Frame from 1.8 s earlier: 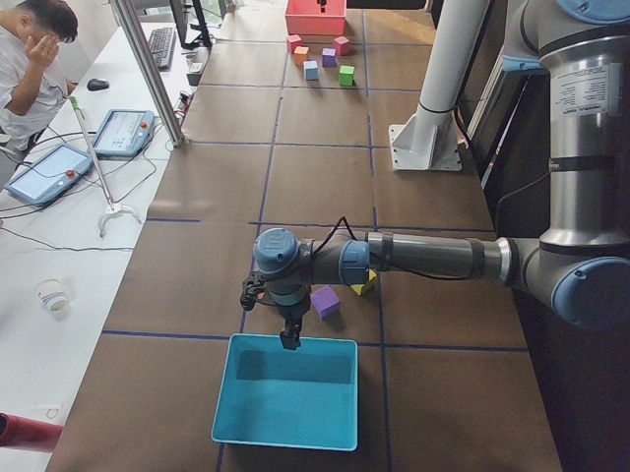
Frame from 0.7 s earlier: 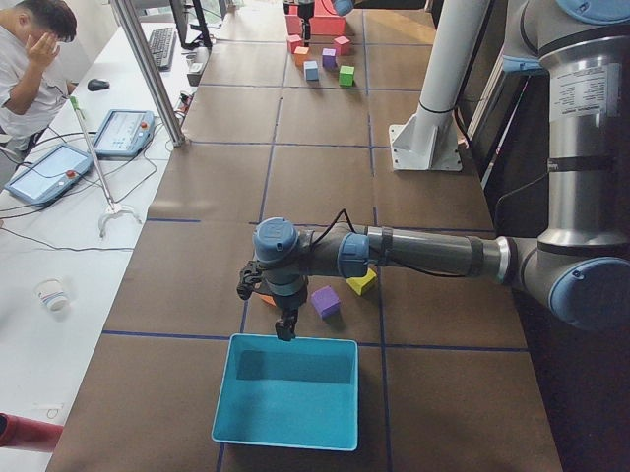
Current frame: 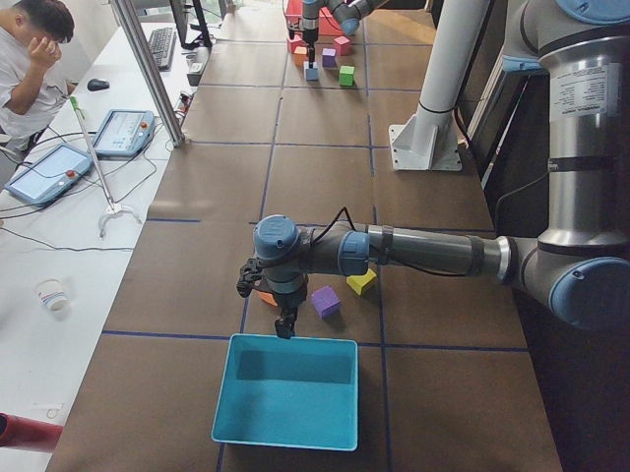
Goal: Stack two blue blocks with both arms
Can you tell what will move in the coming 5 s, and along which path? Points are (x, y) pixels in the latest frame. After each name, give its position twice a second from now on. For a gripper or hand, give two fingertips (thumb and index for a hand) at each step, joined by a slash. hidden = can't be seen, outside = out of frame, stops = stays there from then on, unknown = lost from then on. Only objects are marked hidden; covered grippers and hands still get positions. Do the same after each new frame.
light blue block: (310, 70) (305, 78) (299, 87) (294, 95) (294, 116) (295, 134) (296, 141) stops
left gripper: (282, 338)/(287, 333) (282, 338)/(287, 333) (282, 338)/(287, 333) (282, 338)/(287, 333) (283, 338)/(288, 333) (283, 338)/(288, 333) (281, 332)/(286, 327) (266, 309)/(271, 304) (251, 286)/(256, 281) (262, 266)/(267, 260) (272, 252)/(276, 245)
right gripper: (311, 69)/(311, 64) (306, 79)/(306, 73) (300, 90)/(300, 83) (295, 101)/(295, 92) (295, 122)/(295, 113) (295, 139)/(296, 130) (292, 141)/(295, 132) (279, 110)/(281, 103) (266, 79)/(266, 74) (294, 37)/(294, 33) (314, 7)/(314, 4)

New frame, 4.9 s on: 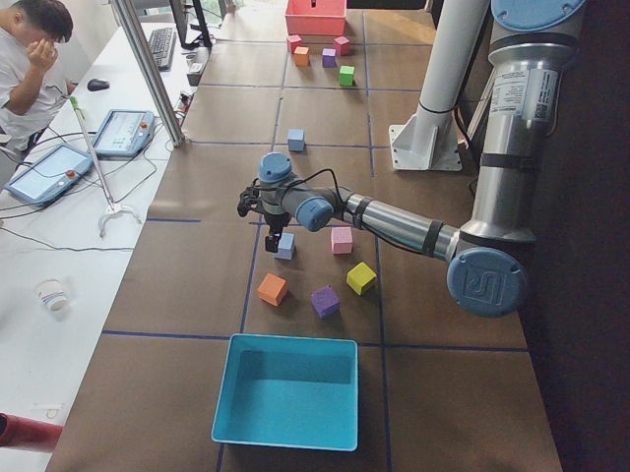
light blue block: (285, 246) (285, 246) (285, 246) (285, 218) (285, 164) (286, 125) (290, 126) stops
left gripper: (271, 252)/(275, 246) (275, 253)/(279, 244) (280, 253)/(284, 243) (283, 226)/(286, 215) (285, 172)/(286, 161) (287, 133)/(287, 123) (291, 134)/(291, 123) (295, 135)/(294, 125) (286, 142)/(285, 134) (277, 149)/(276, 143) (274, 195)/(275, 189)
hand on the left: (33, 43)/(44, 40) (34, 42)/(45, 38) (35, 41)/(47, 36) (42, 44)/(53, 39) (56, 51)/(63, 49) (65, 57)/(70, 57) (64, 59)/(68, 60) (62, 62)/(66, 63) outside outside outside

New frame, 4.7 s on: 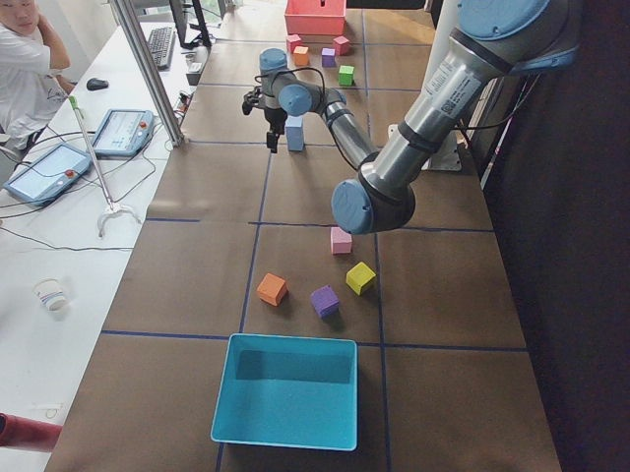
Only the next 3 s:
left gripper: (273, 152)/(272, 147) (276, 227)/(277, 221) (278, 301)/(282, 296) (281, 358)/(286, 353) stops

